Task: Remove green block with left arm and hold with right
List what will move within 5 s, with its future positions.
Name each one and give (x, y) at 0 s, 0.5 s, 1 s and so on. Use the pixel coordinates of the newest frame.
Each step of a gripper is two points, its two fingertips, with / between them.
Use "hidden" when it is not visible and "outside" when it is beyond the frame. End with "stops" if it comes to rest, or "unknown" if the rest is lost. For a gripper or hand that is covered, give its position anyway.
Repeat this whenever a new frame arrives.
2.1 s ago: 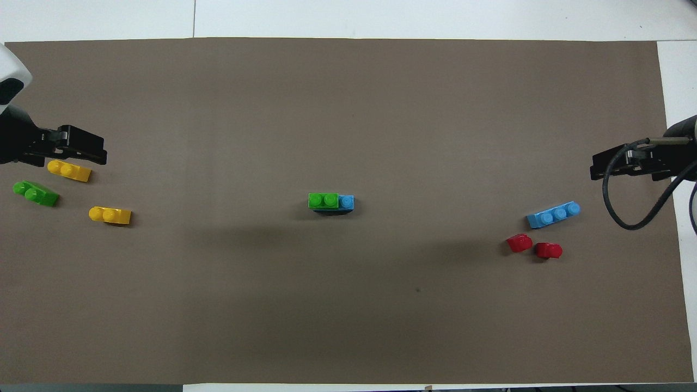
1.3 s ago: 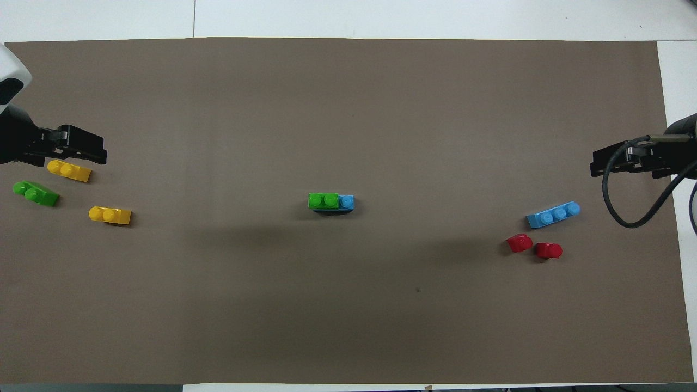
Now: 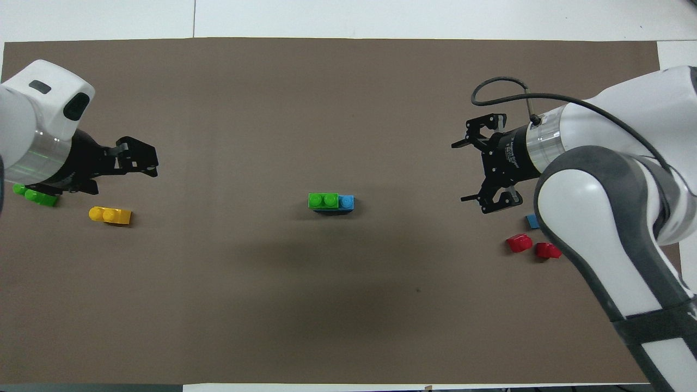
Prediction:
green block: (323, 201) (323, 201) (323, 201) (323, 201) (323, 201) (323, 201) (326, 199) (327, 198) (326, 196) (316, 189) (213, 162)
long blue block: (333, 204) (333, 204) (333, 204) (333, 204) (333, 204) (333, 204) (335, 200) (335, 200) (335, 199) (333, 197) (391, 176)
robot's left gripper: (151, 169)/(96, 186) (199, 161)/(163, 202) (259, 169)/(248, 218) (282, 167)/(282, 212) (296, 167)/(301, 210) (315, 182)/(320, 221) (314, 181)/(319, 220) (315, 187)/(319, 210) (316, 189)/(318, 203) (285, 174)/(287, 190) (201, 150)/(200, 167)
robot's right gripper: (464, 196)/(454, 148) (413, 198)/(409, 155) (383, 213)/(378, 175) (365, 219)/(362, 180) (349, 221)/(348, 182) (344, 216)/(344, 188) (345, 206)/(345, 192) (345, 206)/(345, 192) (345, 206)/(346, 192) (344, 203)/(344, 189) (398, 183)/(398, 168)

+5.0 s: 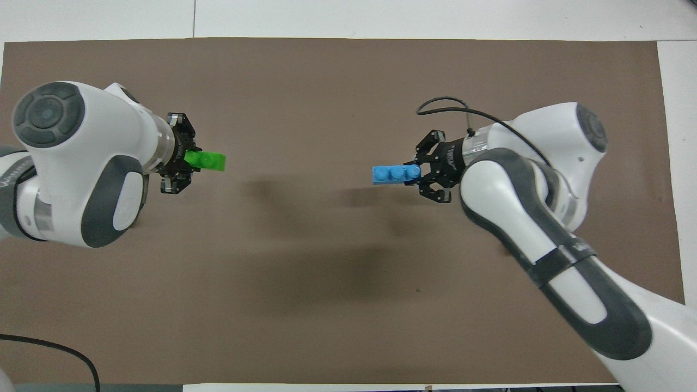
green block: (205, 160) (151, 156) (143, 157) (136, 157) stops
long blue block: (396, 174) (495, 179) (498, 179) stops
robot's left gripper: (194, 149)/(193, 166) (142, 144)/(139, 159) (137, 145)/(133, 159) (129, 146)/(125, 159) (134, 133)/(119, 166) (128, 114)/(106, 149) (104, 126)/(64, 154) (81, 164)/(25, 176) (69, 184)/(8, 187) stops
robot's right gripper: (409, 182)/(408, 167) (505, 186)/(502, 171) (506, 183)/(504, 170) (510, 184)/(507, 170) (525, 194)/(514, 157) (576, 199)/(541, 161) (654, 178)/(595, 173) (658, 167)/(597, 168) (653, 167)/(593, 168) (660, 171)/(599, 173) (661, 171)/(600, 173)

